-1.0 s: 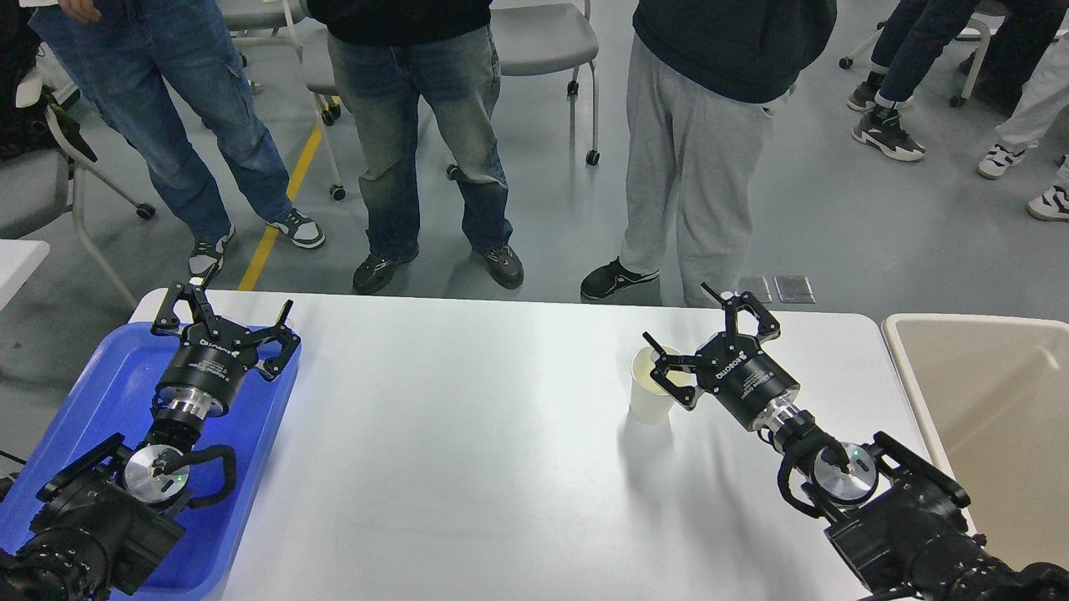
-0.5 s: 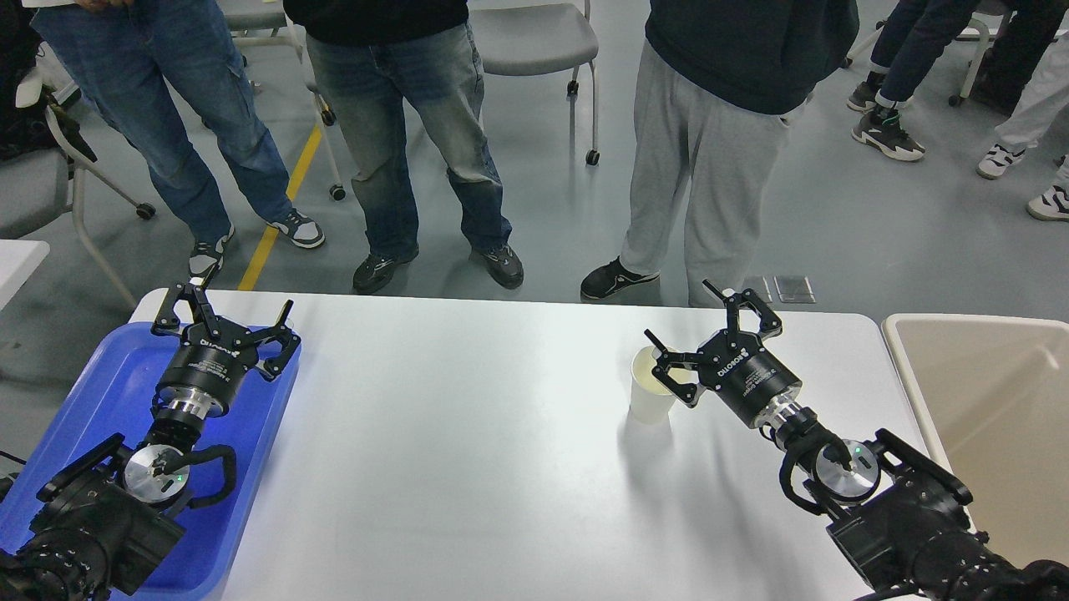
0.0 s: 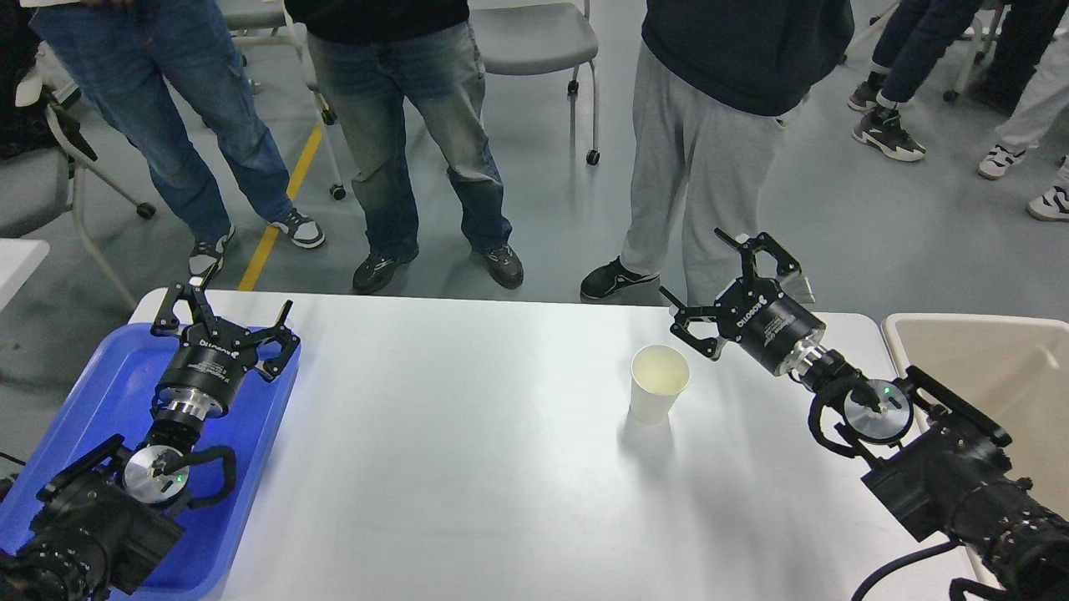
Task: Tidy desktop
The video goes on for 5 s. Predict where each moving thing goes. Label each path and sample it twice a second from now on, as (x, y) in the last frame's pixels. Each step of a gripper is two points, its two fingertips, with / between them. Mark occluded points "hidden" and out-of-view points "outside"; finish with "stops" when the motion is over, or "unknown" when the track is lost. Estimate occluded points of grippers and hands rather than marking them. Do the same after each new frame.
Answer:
white paper cup: (656, 384) (656, 384) (656, 384) (656, 384) (656, 384) (656, 384) (656, 384) (656, 384) (667, 384) (703, 342) (794, 246)
robot's right gripper: (719, 235)/(668, 285) (723, 161)/(690, 233) (699, 200)/(725, 260) (661, 286)/(722, 301) (641, 336)/(703, 337) (656, 353)/(715, 351) (663, 360)/(721, 362) (668, 368)/(699, 370) (676, 372)/(676, 372) (703, 337)/(703, 337) (794, 240)/(794, 240)

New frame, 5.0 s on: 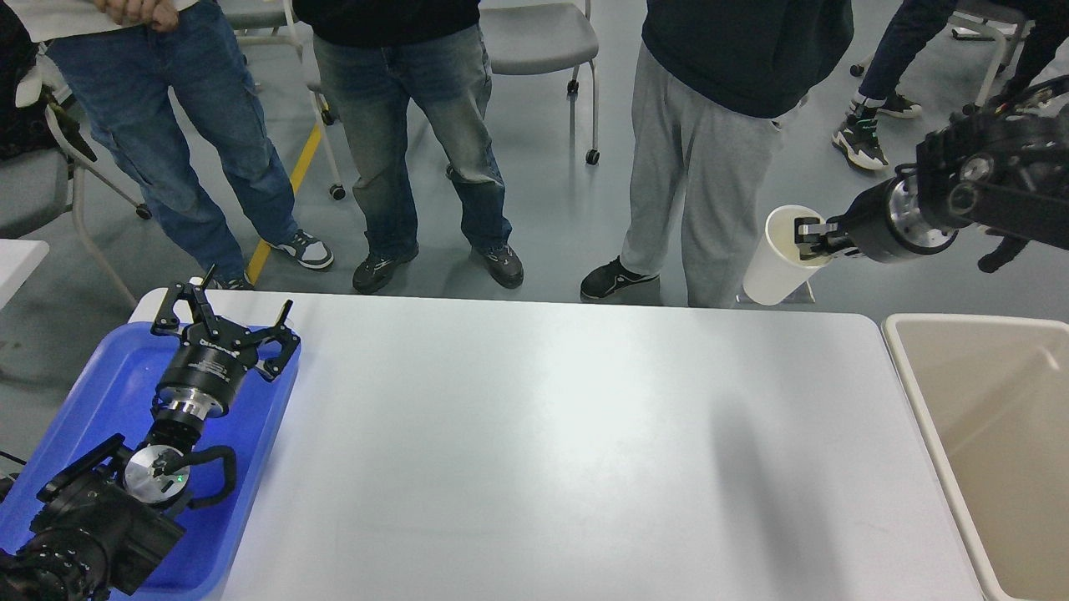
white paper cup: (785, 254) (889, 165) (1024, 150) hidden hidden (1049, 441) (975, 472) hidden hidden hidden hidden
robot's right gripper: (785, 249)/(785, 249) (904, 159)/(904, 159) outside outside outside outside outside/(1061, 488) (1042, 359)/(1005, 416) (898, 198)/(849, 258) (727, 141)/(671, 203) (691, 214)/(637, 266)

